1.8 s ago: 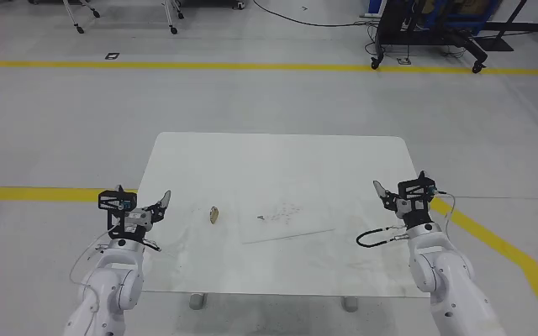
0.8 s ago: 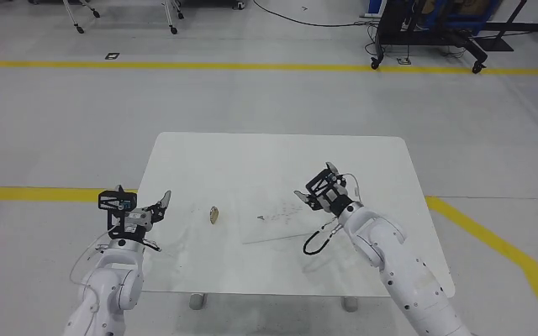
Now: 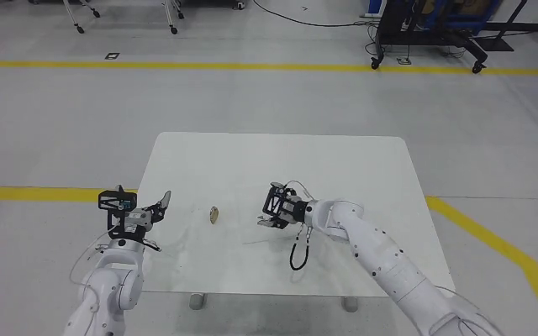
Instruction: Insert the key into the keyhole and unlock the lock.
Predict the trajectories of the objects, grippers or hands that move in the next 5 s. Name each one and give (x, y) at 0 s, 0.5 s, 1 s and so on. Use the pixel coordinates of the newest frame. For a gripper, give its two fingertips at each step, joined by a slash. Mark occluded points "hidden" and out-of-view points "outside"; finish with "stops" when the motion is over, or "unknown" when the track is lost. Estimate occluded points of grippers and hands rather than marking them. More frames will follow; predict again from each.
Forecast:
small silver key: (261, 218) (261, 218) hidden hidden hidden hidden hidden hidden hidden hidden (286, 181)
clear plastic sheet: (282, 210) (282, 210) (287, 207) (289, 200) stops
robot's left gripper: (119, 187)/(174, 193) (119, 187)/(174, 193) (119, 187)/(174, 193) (119, 187)/(174, 193) (129, 182)/(183, 192) (201, 149)/(239, 183) (220, 141)/(253, 173) (227, 149)/(256, 180) (227, 147)/(255, 177) (195, 128)/(235, 152) (156, 155)/(199, 173)
robot's right gripper: (259, 226)/(275, 183) (257, 234)/(264, 195) (256, 209)/(257, 207) (257, 196)/(257, 196) (257, 198)/(257, 198) (256, 200)/(256, 199) (259, 200)/(259, 199) (261, 196)/(261, 196) (270, 187)/(271, 187) (270, 185)/(270, 185) (283, 175)/(284, 175)

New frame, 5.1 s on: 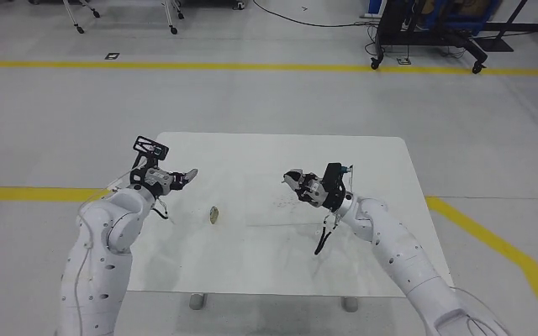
small silver key: (286, 181) (272, 186) (255, 178) (252, 178) (248, 177) (245, 177) (244, 177) (243, 176) (242, 175) (245, 185) (247, 193)
robot's left gripper: (156, 155)/(199, 173) (193, 171)/(210, 181) (235, 180)/(236, 186) (245, 180)/(246, 184) (245, 180)/(245, 183) (243, 179)/(243, 180) (241, 177)/(241, 177) (240, 175)/(240, 175) (236, 171)/(236, 171) (237, 183)/(237, 183) (242, 189)/(242, 189)
robot's right gripper: (283, 175)/(284, 175) (272, 178)/(272, 178) (258, 168)/(258, 168) (256, 168)/(256, 168) (250, 168)/(250, 168) (247, 168)/(247, 168) (246, 170)/(246, 170) (247, 171)/(246, 171) (260, 171)/(254, 164) (258, 190)/(262, 181) (251, 194)/(251, 193)

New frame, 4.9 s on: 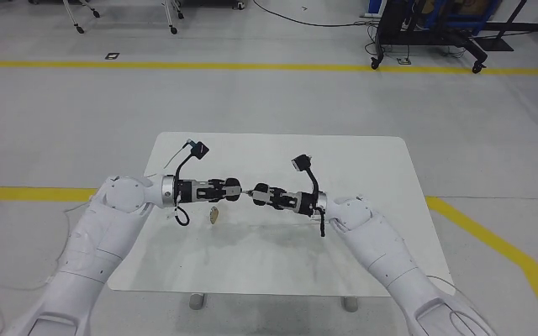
small silver key: (247, 192) (248, 193) (250, 192) (277, 181) (299, 171) (299, 171) (299, 171) (299, 171) (299, 171) (272, 169) (252, 161)
brass padlock: (214, 215) (214, 215) (214, 215) (214, 215) (214, 215) (214, 215) (217, 206) (220, 194) (227, 191) (235, 184) (238, 186)
robot's left gripper: (242, 190)/(242, 190) (243, 190)/(243, 190) (242, 187)/(243, 188) (201, 177)/(227, 193) (201, 201)/(224, 215) (208, 207)/(222, 216) (215, 212)/(215, 212) (223, 195)/(223, 195) (222, 187)/(222, 187) (236, 180)/(236, 179) (238, 184)/(238, 184)
robot's right gripper: (252, 194)/(253, 192) (250, 192)/(250, 191) (252, 191)/(252, 191) (299, 173)/(299, 173) (302, 172)/(302, 172) (302, 172)/(302, 172) (302, 172)/(302, 172) (302, 172)/(302, 172) (302, 172)/(302, 172) (275, 171)/(274, 171) (251, 165)/(251, 165)

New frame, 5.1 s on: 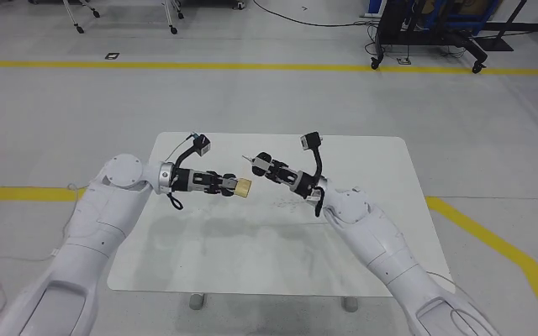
small silver key: (249, 159) (240, 165) (245, 165) (236, 172) (238, 175) (248, 175) (245, 175) (245, 171) (245, 166) (245, 163) (247, 161)
brass padlock: (239, 186) (235, 183) (231, 184) (230, 186) (221, 179) (227, 171) (230, 150) (233, 150) (236, 150) (239, 151) (242, 153)
robot's left gripper: (239, 185)/(239, 185) (235, 177)/(235, 177) (234, 179)/(234, 179) (235, 180)/(235, 180) (232, 173)/(232, 172) (237, 165)/(237, 165) (238, 143)/(238, 143) (238, 141)/(238, 141) (240, 144)/(240, 143) (242, 144)/(242, 143) (245, 149)/(245, 148)
robot's right gripper: (253, 160)/(253, 160) (241, 168)/(241, 168) (252, 164)/(252, 164) (236, 176)/(236, 176) (241, 175)/(241, 175) (256, 176)/(256, 176) (248, 176)/(248, 176) (246, 167)/(246, 167) (249, 163)/(249, 163) stops

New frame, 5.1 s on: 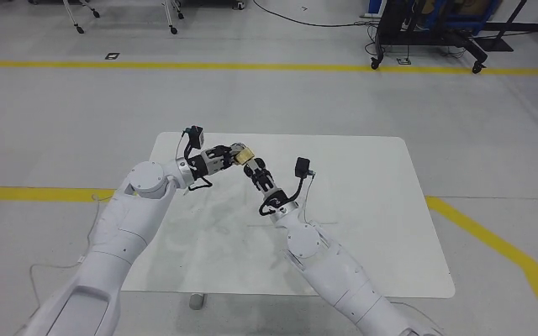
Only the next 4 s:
small silver key: (247, 160) (241, 160) (239, 166) (240, 167) (241, 168) (242, 169) (252, 181) (274, 198) (270, 201)
brass padlock: (242, 154) (237, 151) (237, 155) (238, 157) (239, 158) (239, 158) (251, 170) (270, 189) (266, 192)
robot's left gripper: (246, 149)/(246, 149) (241, 143)/(241, 143) (243, 148)/(243, 148) (245, 150)/(245, 150) (247, 152)/(247, 152) (242, 147)/(241, 147) (258, 162)/(258, 161) (268, 184)/(268, 184) (253, 188)/(276, 172)
robot's right gripper: (250, 159)/(250, 159) (248, 155)/(250, 171) (253, 163)/(233, 186) (241, 166)/(234, 175) (241, 167)/(241, 167) (252, 162)/(248, 165) (333, 155)/(301, 168) (337, 160)/(310, 171) (337, 160)/(310, 171)

